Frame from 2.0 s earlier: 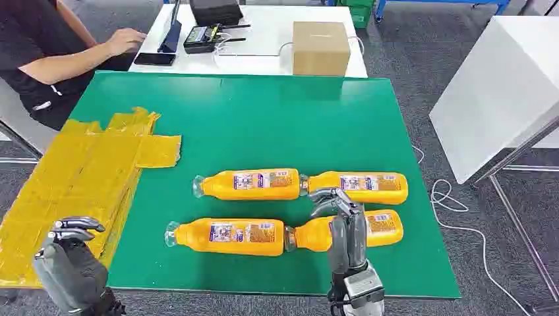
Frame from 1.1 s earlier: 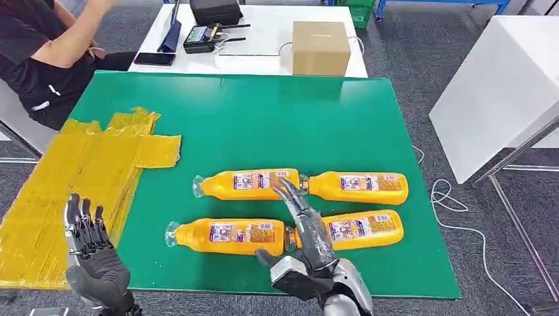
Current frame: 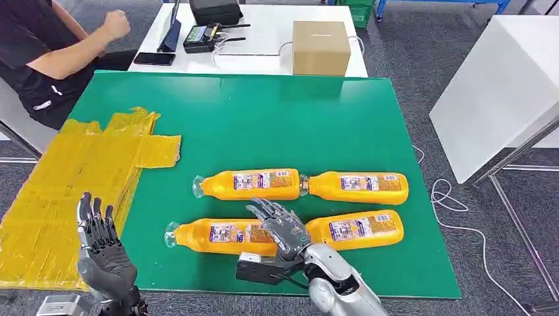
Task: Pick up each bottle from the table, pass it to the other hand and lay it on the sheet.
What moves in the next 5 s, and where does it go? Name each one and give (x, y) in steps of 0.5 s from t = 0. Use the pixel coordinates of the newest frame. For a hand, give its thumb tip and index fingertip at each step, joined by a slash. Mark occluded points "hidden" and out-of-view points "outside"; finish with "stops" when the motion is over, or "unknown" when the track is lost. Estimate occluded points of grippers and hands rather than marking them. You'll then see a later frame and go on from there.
orange juice bottle: (228, 237) (225, 236) (221, 235) (212, 223) (197, 205) (176, 215) (165, 228) (148, 247) (147, 258) stops
left robot hand: (94, 266)/(86, 194) (97, 264)/(89, 190) (88, 262)/(79, 194) (85, 255)/(81, 206) (89, 246)/(98, 219) (135, 260)/(136, 226) (141, 261)/(134, 234) (136, 262)/(123, 233) (141, 259)/(124, 221) (144, 257)/(126, 222) (147, 254)/(129, 223)
right robot hand: (249, 256)/(246, 207) (246, 255)/(244, 212) (242, 252)/(240, 216) (237, 250)/(237, 209) (231, 247)/(236, 196) (220, 254)/(218, 202) (212, 264)/(206, 212) (200, 280)/(187, 230) (204, 286)/(183, 241) (206, 289)/(182, 245) (210, 291)/(186, 243)
human hand on the left: (119, 12)/(125, 17) (131, 22)/(137, 26) (117, 23)/(124, 27) (110, 27)/(117, 31) (121, 37)/(127, 40) outside (134, 23)/(141, 26) outside (127, 34)/(133, 37) outside outside

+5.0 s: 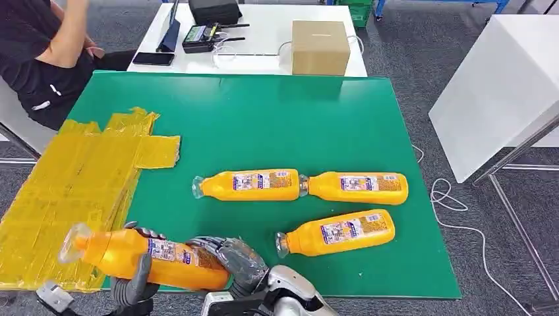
orange juice bottle: (148, 259) (70, 239) (65, 225) (75, 232) (77, 226) (79, 220) (80, 216) (80, 216) (78, 218) (70, 197) (54, 142)
orange juice bottle: (338, 232) (338, 232) (338, 232) (338, 232) (338, 232) (337, 232) (337, 231) (336, 229) (316, 216) (273, 194) (231, 177)
left robot hand: (147, 254)/(129, 223) (110, 225)/(56, 208) (107, 223)/(89, 182) (108, 234)/(104, 197) (111, 232)/(109, 192) (114, 230)/(114, 187) (108, 217)/(101, 176) (59, 182)/(42, 155) (42, 194)/(54, 162) (102, 213)/(108, 172) (168, 225)/(149, 171)
right robot hand: (210, 291)/(186, 243) (269, 218)/(291, 146) (286, 222)/(286, 155) (325, 225)/(306, 168) (331, 231)/(314, 182) (336, 236)/(323, 195) (341, 242)/(331, 207) (339, 245)/(337, 208) (326, 236)/(323, 196) (296, 221)/(285, 173) (263, 202)/(249, 157)
human hand on the left: outside outside outside outside outside outside outside outside (44, 165)/(34, 185) (56, 167)/(41, 186) (48, 142)/(50, 162)

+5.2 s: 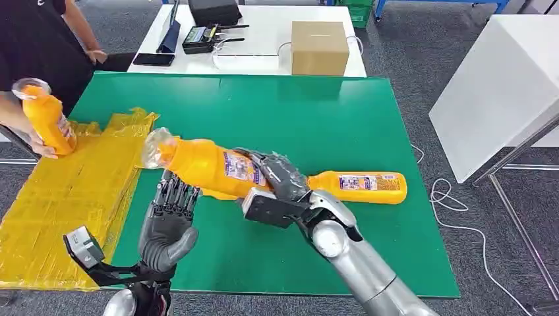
orange juice bottle: (47, 120) (77, 75) (91, 69) (116, 56) (126, 51) stops
orange juice bottle: (214, 169) (168, 222) (166, 229) (165, 226) (116, 198) (83, 184) (82, 191) (86, 202) (95, 203) (108, 199) (108, 199)
left robot hand: (194, 230)/(166, 171) (180, 237)/(155, 166) (178, 245)/(153, 172) (178, 239)/(146, 189) (151, 195)/(109, 167) (123, 198)/(114, 159) (119, 208)/(120, 167) (122, 215)/(123, 176) (130, 214)/(129, 173) (142, 208)/(138, 161) (108, 187)/(115, 144)
right robot hand: (249, 194)/(234, 150) (210, 248)/(189, 197) (210, 253)/(187, 203) (208, 254)/(183, 200) (216, 241)/(207, 181) (230, 214)/(222, 164) (235, 201)/(227, 156) (237, 193)/(231, 151) (247, 196)/(241, 156) (262, 208)/(254, 168) (269, 204)/(267, 170)
human hand on the left: (45, 133)/(54, 152) (82, 98)/(96, 110) (94, 90)/(107, 104) (109, 66)/(112, 79) outside outside outside outside outside outside outside

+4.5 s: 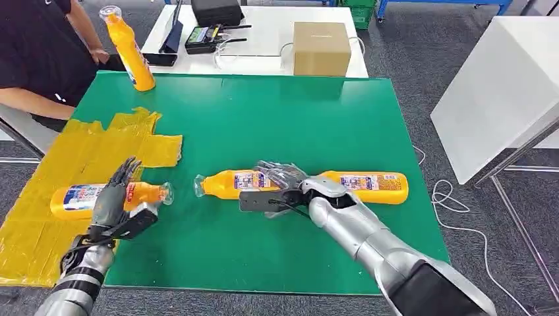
orange juice bottle: (108, 199) (108, 199) (108, 199) (90, 155) (81, 87) (99, 50) (107, 49) stops
orange juice bottle: (249, 184) (254, 182) (260, 180) (233, 163) (181, 160) (139, 192) (128, 210) (125, 212) (126, 201) (114, 203) (98, 219)
orange juice bottle: (356, 187) (363, 187) (370, 188) stops
left robot hand: (142, 208)/(138, 161) (108, 187)/(115, 144) (74, 166)/(93, 126) (90, 182)/(109, 145) (133, 205)/(136, 169) (163, 214)/(149, 172) (164, 221)/(153, 176) (164, 222)/(151, 189) (172, 211)/(147, 178) (145, 214)/(124, 180) (107, 235)/(100, 195)
right robot hand: (262, 208)/(254, 168) (269, 204)/(267, 170) (276, 200)/(280, 172) (261, 194)/(263, 155) (227, 203)/(222, 149) (194, 232)/(183, 177) (182, 244)/(171, 191) (179, 246)/(169, 192) (181, 250)/(174, 194) (223, 230)/(219, 176) (299, 196)/(299, 140)
human hand on the left: outside outside (81, 172)/(66, 196) (68, 141)/(63, 169) (72, 96)/(80, 121) (99, 68)/(108, 83) (101, 60)/(104, 74) outside outside outside outside

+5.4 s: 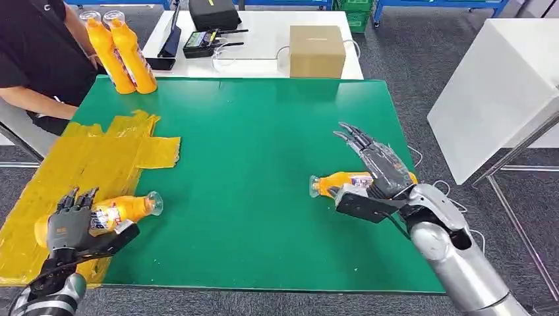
orange juice bottle: (132, 54) (132, 50) (132, 50) (132, 50) (132, 50) (132, 50) (132, 50) (134, 51) (138, 50) (142, 48) (142, 48)
orange juice bottle: (109, 54) (108, 50) (108, 50) (108, 50) (108, 50) (108, 50) (108, 50) (112, 51) (115, 50) (120, 48) (120, 48)
orange juice bottle: (97, 217) (106, 195) (108, 181) (108, 172) (99, 157) (83, 128) (67, 100) (75, 63) (93, 52) (97, 51) (97, 51)
orange juice bottle: (368, 188) (371, 188) (371, 188) (371, 188) (371, 188) (371, 188) (370, 188) (369, 186) (333, 170) (253, 155) (202, 168)
left robot hand: (109, 233)/(96, 188) (112, 227)/(90, 179) (95, 182)/(66, 152) (89, 179)/(62, 140) (91, 177)/(66, 134) (94, 175)/(70, 130) (96, 172)/(74, 126) (95, 173)/(77, 126) (96, 193)/(98, 145) (119, 226)/(128, 173) (152, 232)/(136, 181)
right robot hand: (330, 190)/(334, 133) (367, 179)/(369, 138) (374, 203)/(384, 169) (385, 207)/(406, 173) (385, 204)/(408, 170) (380, 203)/(395, 171) (376, 203)/(382, 172) (374, 201)/(379, 173) (346, 190)/(346, 153) (283, 182)/(273, 131) (239, 194)/(226, 142)
human hand on the left: outside outside (82, 94)/(82, 101) (86, 126)/(84, 134) (93, 146)/(88, 157) (74, 126)/(80, 141) (56, 106)/(71, 125) (81, 84)/(96, 95) (85, 69)/(101, 75) (68, 58)/(87, 55) outside

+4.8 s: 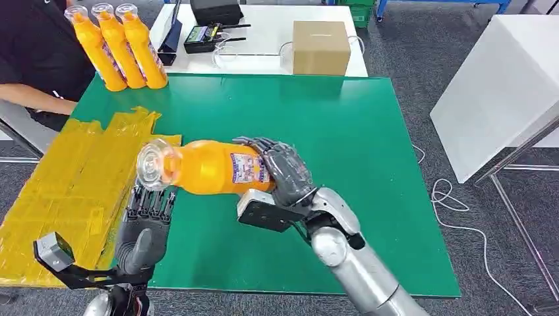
orange juice bottle: (210, 167) (190, 171) (155, 207) (143, 218) (131, 230) (130, 230) (89, 203) (85, 208) (93, 223) stops
left robot hand: (146, 231)/(135, 181) (162, 232)/(138, 182) (164, 230)/(145, 161) (159, 235)/(134, 179) (155, 241)/(122, 198) (155, 241)/(122, 198) (127, 200)/(89, 176) (119, 209)/(95, 183) (118, 233)/(113, 197) (118, 236)/(113, 191) (118, 234)/(109, 182)
right robot hand: (246, 194)/(233, 141) (229, 194)/(216, 145) (196, 222)/(182, 176) (187, 235)/(176, 187) (179, 249)/(169, 198) (179, 249)/(169, 198) (201, 256)/(191, 188) (224, 246)/(210, 177) (246, 231)/(226, 166) (245, 234)/(230, 165) (239, 240)/(230, 166)

